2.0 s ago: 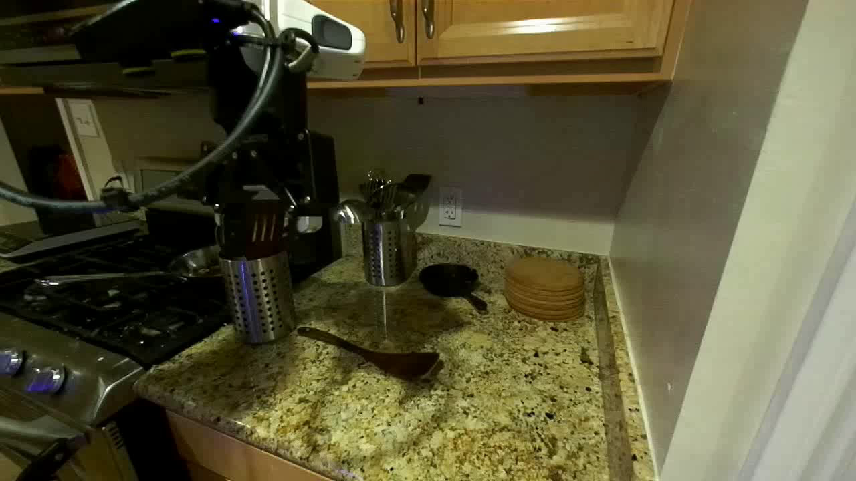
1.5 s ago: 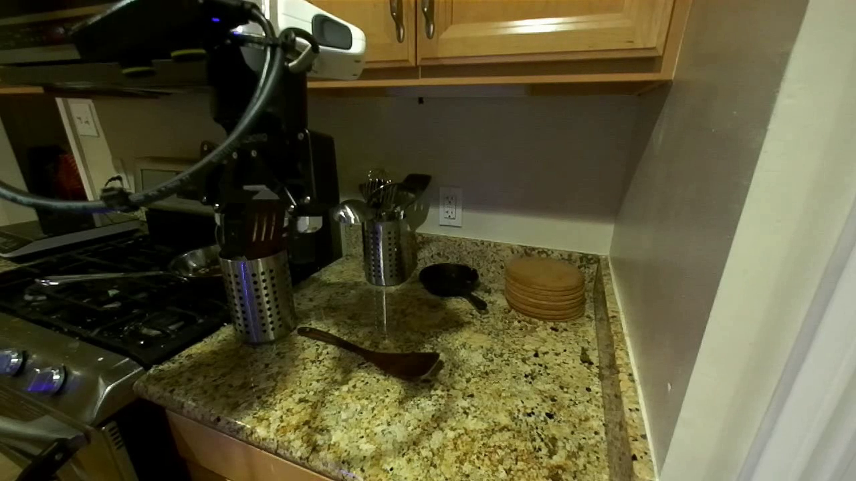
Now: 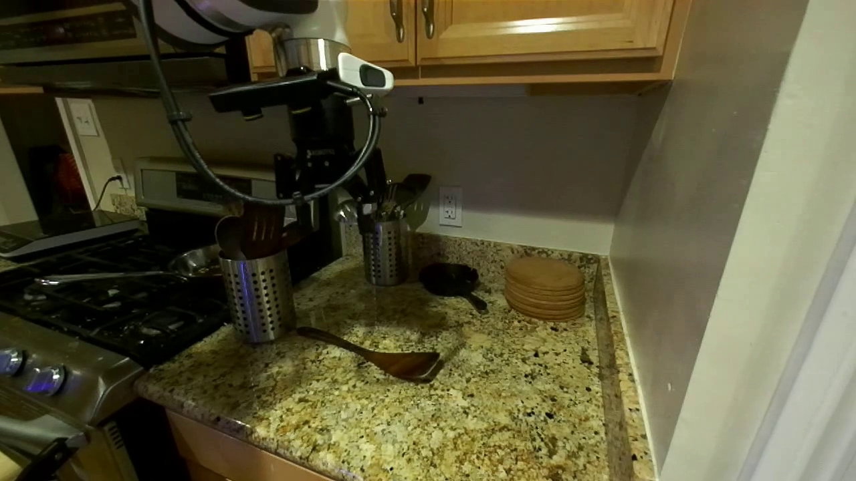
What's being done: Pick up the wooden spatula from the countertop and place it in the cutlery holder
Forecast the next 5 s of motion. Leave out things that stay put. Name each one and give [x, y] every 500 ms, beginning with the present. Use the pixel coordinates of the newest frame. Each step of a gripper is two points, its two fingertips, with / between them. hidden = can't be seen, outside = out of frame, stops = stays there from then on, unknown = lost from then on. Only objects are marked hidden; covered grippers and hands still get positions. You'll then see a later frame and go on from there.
gripper: [366, 232]/[311, 232] [367, 232]/[312, 232] [386, 278]/[332, 263] [422, 309]/[367, 292] [421, 308]/[367, 292] [433, 321]/[380, 304] [446, 341]/[395, 323] [437, 361]/[388, 342] [436, 368]/[387, 350] [436, 365]/[387, 349] [453, 375]/[402, 362]

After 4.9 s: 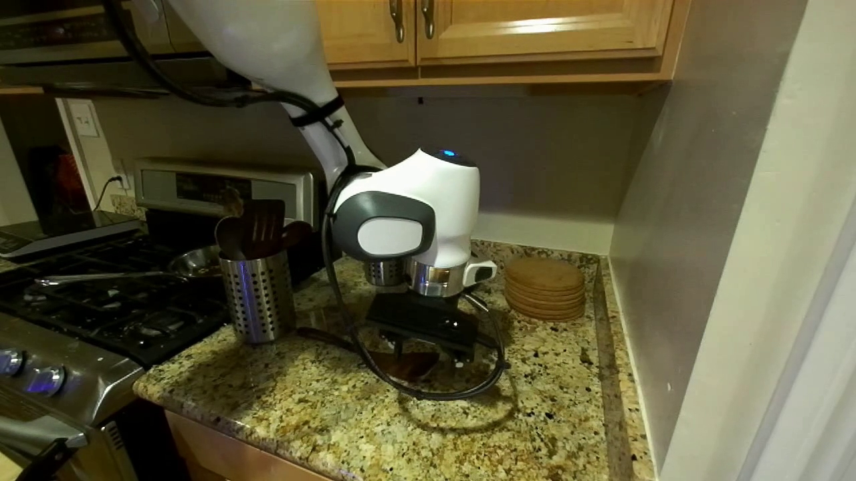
wooden spatula: [377, 357] [377, 357] [377, 357] [374, 356] [368, 360] [361, 361] [354, 361] [353, 361] [353, 361] [350, 360] [338, 359]
gripper: [451, 374]/[400, 360] [455, 375]/[405, 363] [451, 375]/[403, 363] [444, 380]/[410, 370] [432, 374]/[422, 371] [427, 375]/[422, 373] [449, 368]/[420, 357] [445, 377]/[403, 355] [426, 378]/[388, 354] [415, 377]/[381, 354] [401, 371]/[385, 359]

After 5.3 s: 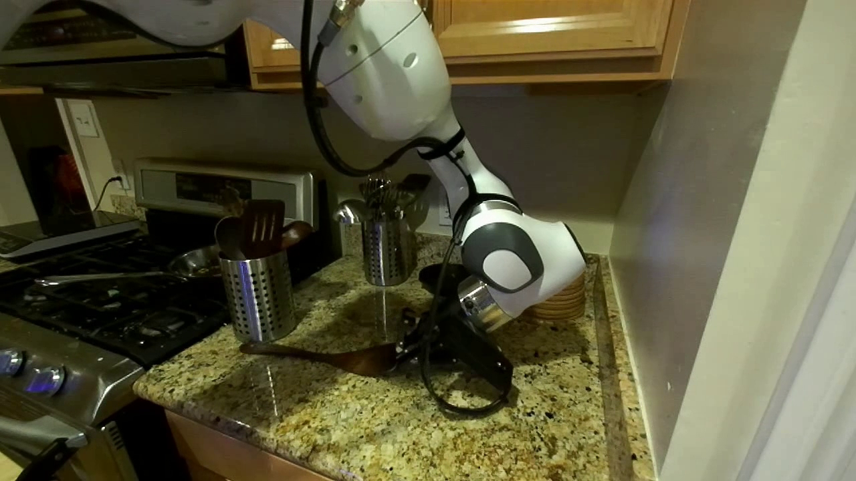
wooden spatula: [329, 358] [339, 357] [347, 361] [350, 363] [350, 363] [350, 363] [350, 363] [350, 363] [346, 363] [347, 359] [355, 346]
gripper: [397, 367]/[391, 362] [402, 365]/[399, 363] [419, 376]/[409, 368] [436, 380]/[407, 359] [439, 379]/[402, 352] [431, 374]/[395, 348] [426, 377]/[390, 350] [414, 380]/[390, 362] [401, 376]/[395, 371] [401, 373]/[396, 369] [410, 361]/[405, 357]

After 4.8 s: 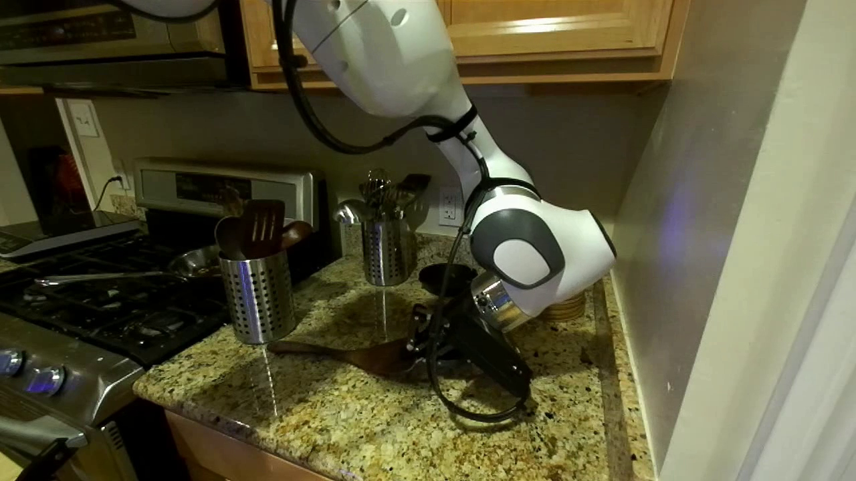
wooden spatula: [353, 355] [359, 333] [364, 310] [371, 274] [384, 278] [399, 284] [407, 272] [408, 270] [413, 256] [416, 213] [395, 155]
gripper: [409, 365]/[404, 361] [411, 350]/[407, 347] [419, 307]/[415, 305] [425, 251]/[421, 249] [428, 237]/[424, 236] [434, 236]/[430, 236] [437, 214]/[433, 214] [436, 215]/[432, 216] [437, 209]/[433, 210] [435, 148]/[431, 149] [403, 87]/[399, 89]

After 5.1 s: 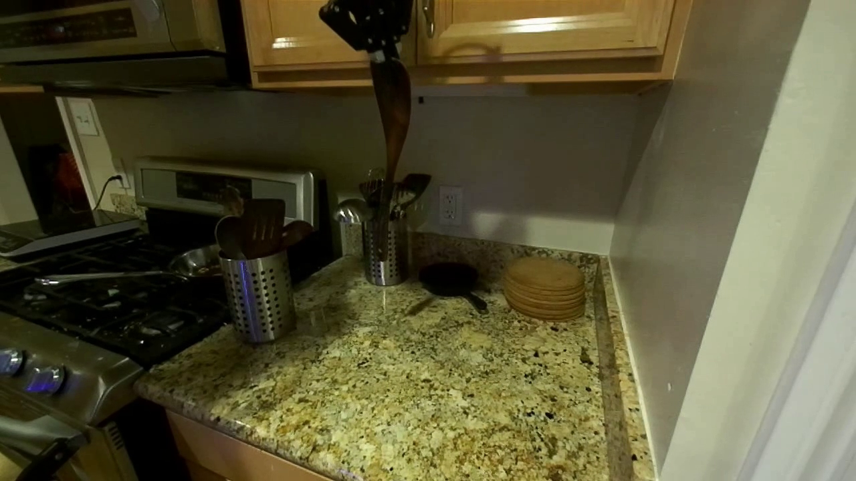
wooden spatula: [392, 147] [362, 108] [351, 98] [327, 73] [279, 52] [230, 59] [214, 92] [226, 126] [239, 158] [249, 188] [257, 217]
perforated steel cutlery holder: [259, 297] [259, 297] [259, 297] [259, 297] [259, 297] [259, 297] [259, 297] [259, 297] [264, 294] [271, 290] [276, 287]
gripper: [398, 79]/[395, 81] [363, 32]/[360, 34] [349, 23]/[346, 25] [326, 9]/[323, 11] outside outside [208, 23]/[206, 24] [220, 62]/[218, 64] [232, 96]/[230, 97] [241, 130]/[240, 132] [253, 160]/[252, 161]

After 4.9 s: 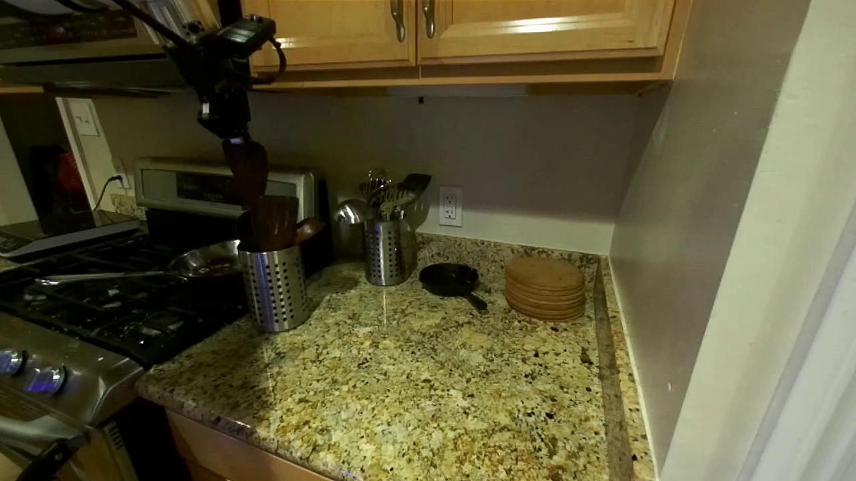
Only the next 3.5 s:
wooden spatula: [255, 210] [260, 235] [263, 254] stops
gripper: [250, 151]/[249, 153] [257, 174]/[254, 178] [250, 146]/[235, 161] [218, 92]/[181, 106] [213, 83]/[170, 94] stops

